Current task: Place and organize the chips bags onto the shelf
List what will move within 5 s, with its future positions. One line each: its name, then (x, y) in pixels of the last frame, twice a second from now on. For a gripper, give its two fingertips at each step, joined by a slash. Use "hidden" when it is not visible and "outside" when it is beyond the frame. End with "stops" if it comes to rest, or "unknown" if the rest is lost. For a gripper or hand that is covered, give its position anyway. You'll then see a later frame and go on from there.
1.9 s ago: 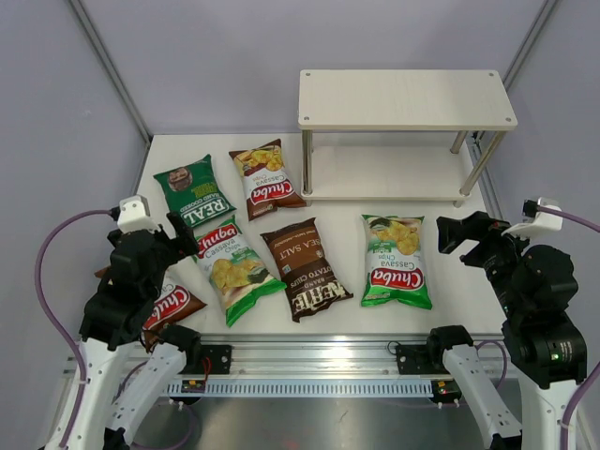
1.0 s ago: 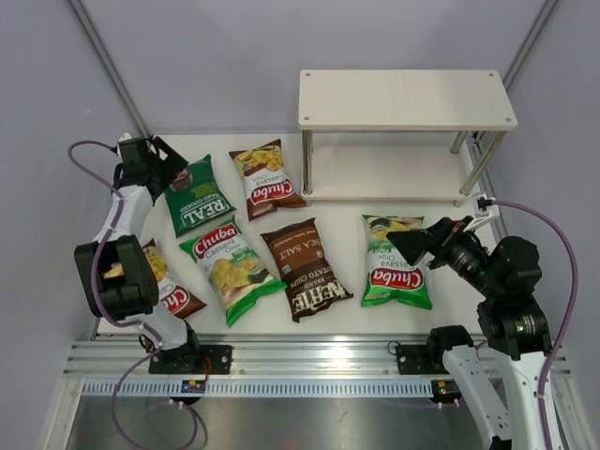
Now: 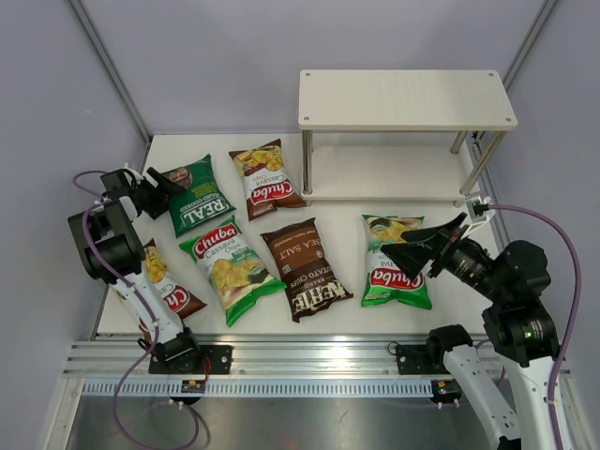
dark green REAL chips bag: (193, 195) (189, 188) (183, 161) (202, 147) (243, 162) (262, 167) (294, 145) (332, 96) (341, 76) (337, 85) (338, 87)
robot's left gripper: (170, 204)/(182, 188) (175, 186)/(177, 183) (165, 159)/(165, 156) (195, 148)/(195, 146) (230, 170)/(230, 169) (252, 171)/(252, 171) (229, 174)/(243, 166) (169, 194)/(200, 184) (182, 219)/(219, 216) (184, 226)/(221, 225) (184, 226)/(221, 225)
robot's right gripper: (383, 244)/(402, 232) (383, 242)/(401, 231) (379, 233)/(396, 224) (317, 213)/(326, 215) (278, 213)/(287, 205) (282, 200)/(290, 196) (289, 199)/(292, 197) (336, 110)/(339, 109) (345, 105)/(347, 108) (342, 107)/(350, 114) (350, 107)/(364, 113)

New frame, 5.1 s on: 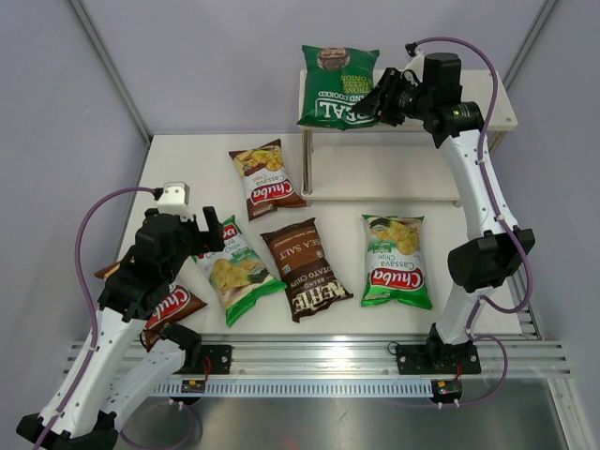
green Chuba cassava chips bag: (232, 268) (232, 268) (232, 268) (232, 267) (233, 266) (234, 264) (227, 265) (224, 241) (225, 226) (227, 216) (226, 205)
robot's left gripper: (184, 226)/(221, 225) (185, 227)/(222, 226) (182, 228)/(219, 225) (168, 241)/(203, 227) (189, 279)/(215, 259) (213, 275)/(227, 259) (215, 262)/(221, 256) (211, 240)/(216, 235) (223, 214)/(225, 212) (223, 209)/(224, 209) (208, 209)/(208, 208)
robot's right gripper: (353, 109)/(363, 114) (351, 106)/(358, 109) (350, 102)/(375, 111) (391, 133)/(422, 139) (378, 202)/(398, 205) (377, 196)/(396, 198) (369, 195)/(386, 198) (321, 217)/(332, 221) (281, 244)/(291, 243) (268, 257)/(274, 249) (263, 261)/(268, 251)

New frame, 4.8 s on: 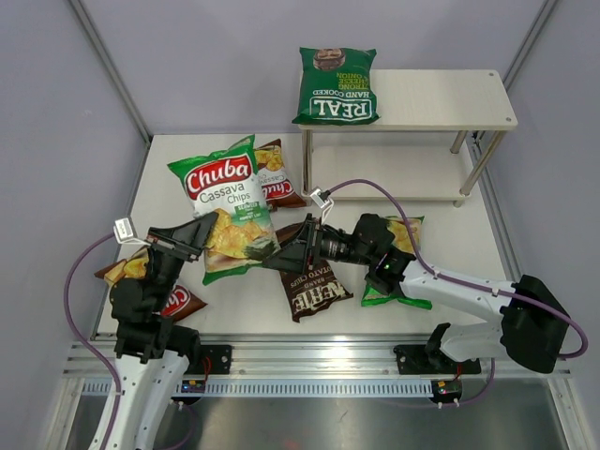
green Chuba cassava chips bag: (228, 208) (223, 201) (221, 200) (239, 189) (280, 141) (380, 55) (435, 63) (430, 78) (423, 79) (416, 78) (412, 76)
robot's left gripper: (213, 212)/(213, 211) (205, 204)/(204, 203) (204, 204)/(203, 203) (203, 196)/(210, 192) (157, 208)/(176, 194) (173, 230)/(205, 220) (184, 237)/(217, 233) stops
robot's right gripper: (263, 261)/(269, 252) (255, 251)/(261, 240) (251, 238)/(253, 233) (258, 237)/(261, 233) (286, 187)/(288, 184) (398, 88)/(400, 88) (444, 87)/(444, 90) (444, 96)/(444, 100) (433, 102)/(433, 105) (427, 100)/(428, 104) (422, 98)/(423, 102)

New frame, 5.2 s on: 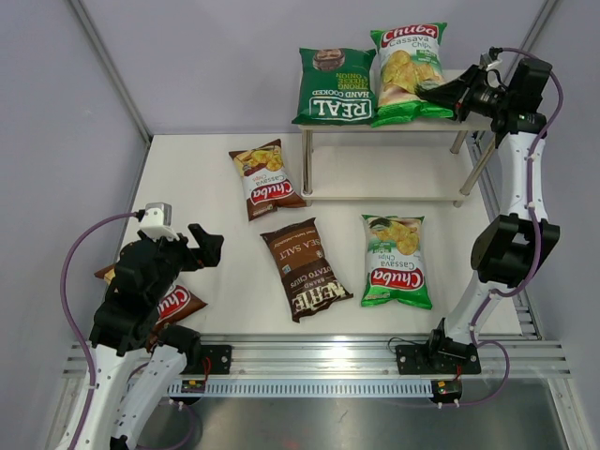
robot's left gripper: (188, 238)/(221, 236) (189, 238)/(222, 236) (189, 238)/(222, 236) (191, 238)/(223, 236) (191, 238)/(223, 237) (191, 238)/(223, 237) (223, 230)/(250, 229) (329, 248)/(356, 250) (362, 237)/(390, 236) (368, 253)/(392, 250) (381, 252)/(387, 251)
robot's right gripper: (420, 97)/(420, 101) (419, 91)/(422, 106) (430, 88)/(440, 103) (436, 100)/(444, 108) (433, 98)/(442, 106) (440, 90)/(462, 106) (447, 128)/(464, 145) (439, 191)/(461, 207) (423, 204)/(444, 217) (418, 205)/(439, 215) (417, 204)/(438, 213)

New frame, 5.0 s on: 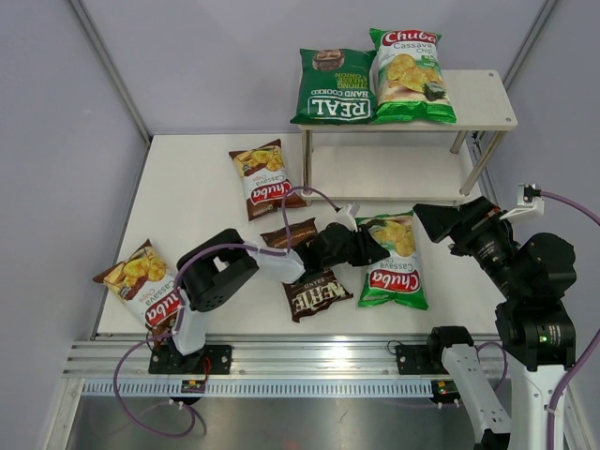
green Chuba cassava chips bag: (391, 261) (369, 252) (330, 208) (308, 166) (313, 125) (321, 111) (331, 117) (333, 114) (361, 74) (455, 26) (543, 38)
robot's left gripper: (381, 252)/(387, 251) (366, 252)/(372, 252) (323, 239)/(327, 242) (268, 131)/(276, 130) (281, 111)/(284, 110) (300, 124)/(300, 122) (308, 128)/(309, 127) (307, 130)/(311, 128) (238, 143)/(254, 132) (220, 196)/(256, 195) (214, 237)/(248, 246)
robot's right gripper: (417, 204)/(438, 213) (418, 204)/(440, 212) (428, 192)/(459, 195) (376, 165)/(387, 166) (344, 185)/(345, 177) (341, 181)/(343, 161) (346, 168)/(352, 148) (351, 160)/(355, 150) (348, 123)/(354, 119) (486, 36)/(490, 44) (543, 57)/(540, 68)

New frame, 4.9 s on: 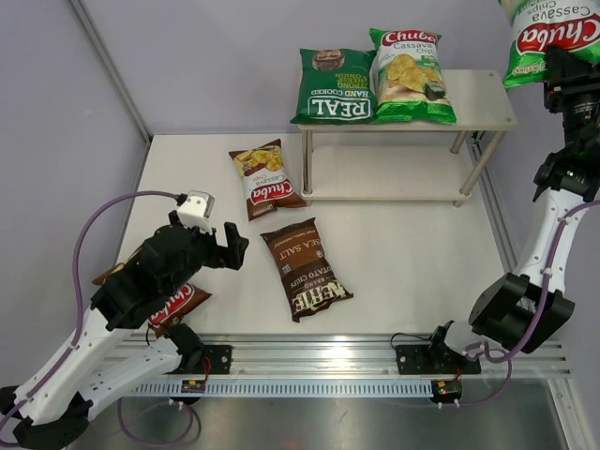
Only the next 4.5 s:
green Chuba cassava chips bag: (553, 23) (518, 68) (497, 83) (489, 86) (489, 90) (490, 88) (487, 79) stops
robot's left gripper: (212, 232)/(247, 240) (215, 239)/(250, 249) (216, 239)/(250, 249) stops
robot's right gripper: (550, 47)/(548, 58) (518, 88)/(515, 99) (492, 97)/(490, 107) (487, 98)/(484, 117) (486, 113)/(486, 138) (490, 110)/(490, 123) (489, 102)/(490, 115) (486, 93)/(488, 116) (490, 97)/(496, 122) (492, 109)/(494, 121)

